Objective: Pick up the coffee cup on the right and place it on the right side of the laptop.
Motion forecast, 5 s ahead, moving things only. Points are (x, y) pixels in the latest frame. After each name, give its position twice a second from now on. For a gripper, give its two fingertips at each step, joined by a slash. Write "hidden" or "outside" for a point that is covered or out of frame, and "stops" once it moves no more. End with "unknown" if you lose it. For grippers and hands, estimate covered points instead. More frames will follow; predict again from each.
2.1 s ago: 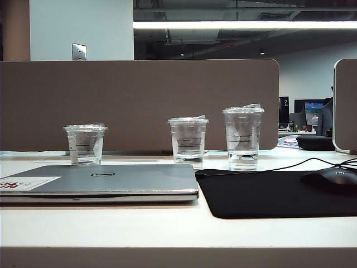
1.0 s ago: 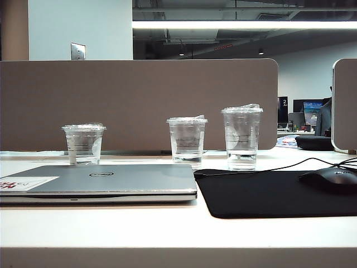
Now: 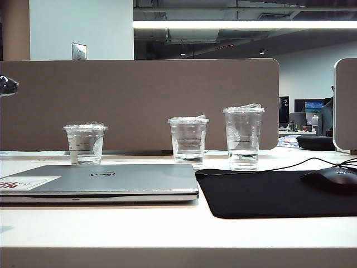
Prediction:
tall clear lidded plastic cup: (243, 138) (243, 138) (243, 138) (242, 138) (241, 138) (239, 138) (238, 138) (237, 134) (239, 119) (249, 106) (241, 116)
robot's right gripper: outside outside (279, 107)/(313, 114) (238, 146)/(265, 148) (232, 151)/(258, 152) (227, 150)/(252, 150) (227, 150)/(252, 151) (232, 148)/(247, 149) (231, 134)/(246, 136) (245, 116)/(262, 119) (230, 131)/(248, 135)

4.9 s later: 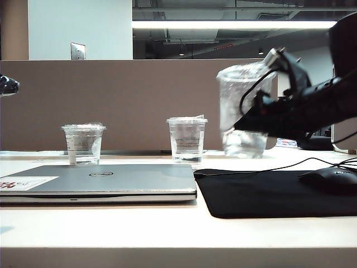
tall clear lidded plastic cup: (245, 110) (225, 139) (226, 141) stops
robot's left gripper: (1, 86)/(1, 86) (1, 86)/(1, 86) (1, 86)/(1, 86) (1, 86)/(1, 86) outside outside stops
robot's right gripper: (237, 125)/(255, 129) (219, 153)/(237, 156) (215, 153)/(242, 158) (235, 137)/(266, 147) (273, 102)/(286, 112) (318, 43)/(319, 44) (337, 17)/(338, 17) (333, 38)/(334, 38) (334, 49)/(335, 50) outside outside

